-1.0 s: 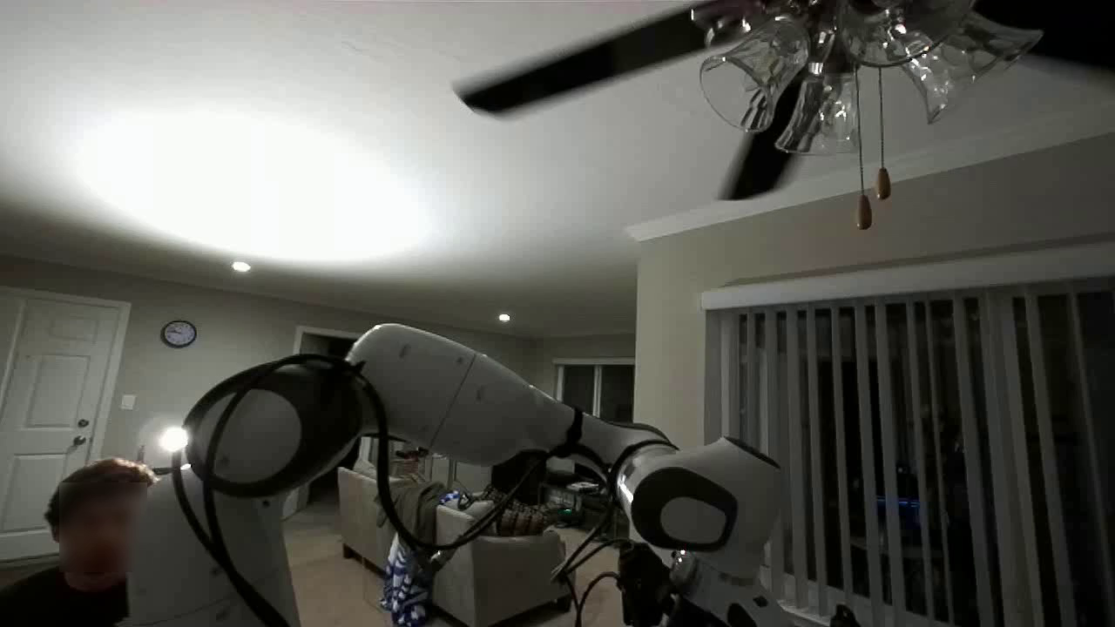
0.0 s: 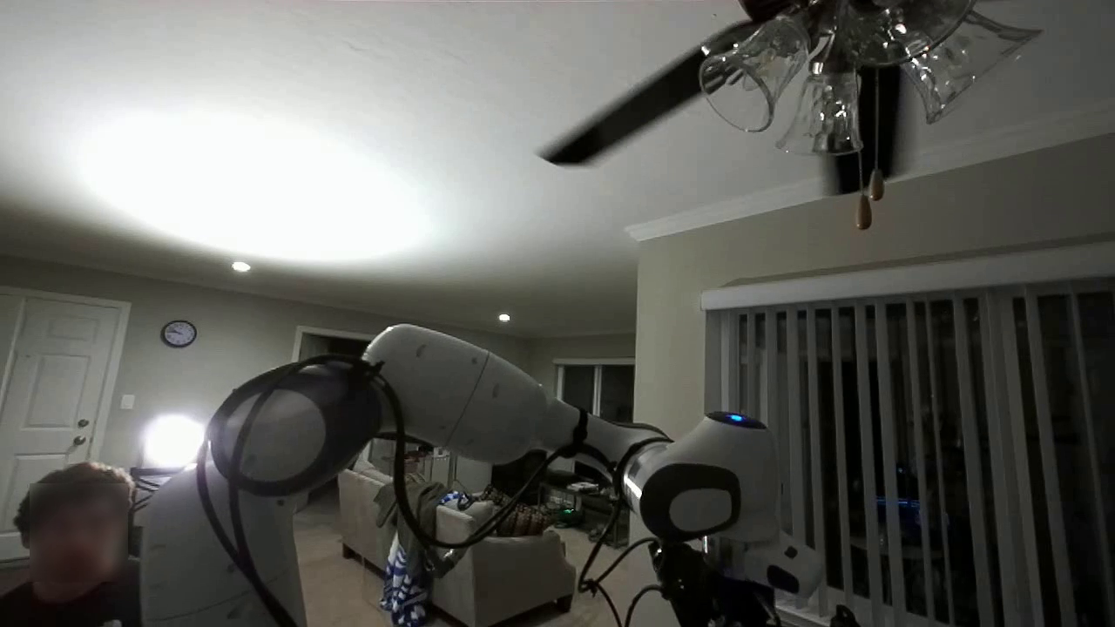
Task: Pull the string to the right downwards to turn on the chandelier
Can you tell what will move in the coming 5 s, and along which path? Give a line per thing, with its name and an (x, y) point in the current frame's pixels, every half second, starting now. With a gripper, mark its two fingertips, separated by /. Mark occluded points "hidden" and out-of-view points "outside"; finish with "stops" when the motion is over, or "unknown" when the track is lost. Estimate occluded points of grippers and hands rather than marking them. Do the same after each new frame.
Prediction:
gripper: outside outside/(801, 588) (871, 490)/(820, 466) (844, 376)/(797, 368) (826, 327)/(786, 328) (822, 267)/(784, 278) (822, 200)/(788, 223) (841, 208)/(817, 225) (838, 211)/(831, 216) (851, 210)/(838, 220) (859, 189)/(833, 216)

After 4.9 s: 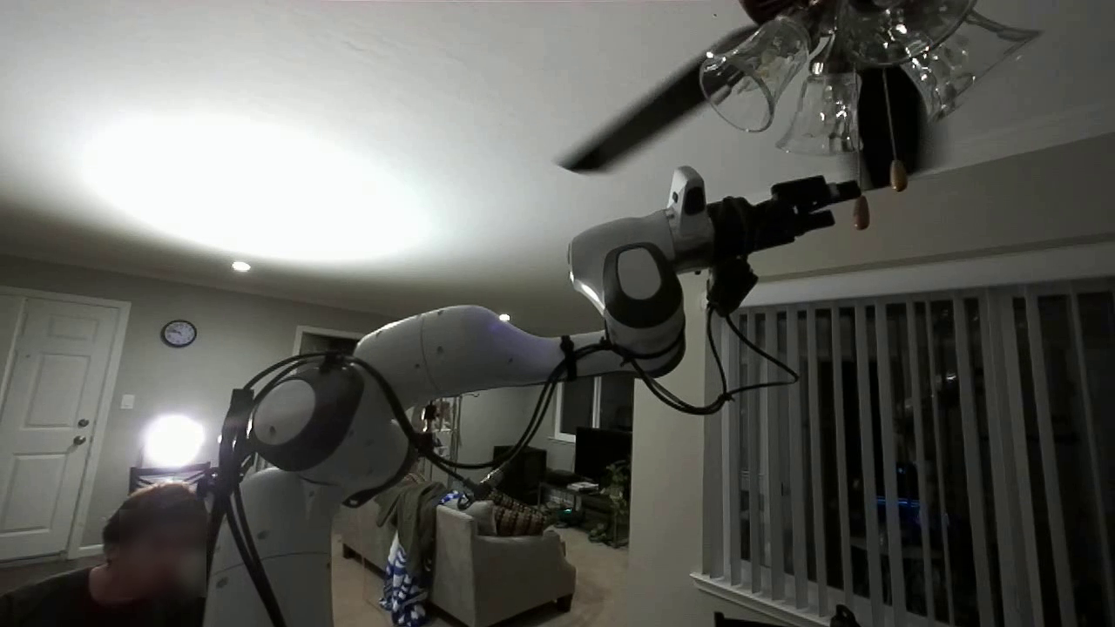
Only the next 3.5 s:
gripper: (857, 191)/(833, 216) (875, 177)/(850, 210) (886, 178)/(874, 194) (884, 182)/(882, 184) (892, 184)/(891, 185) (904, 187)/(903, 188) (904, 185)/(900, 191) (919, 213)/(897, 236)

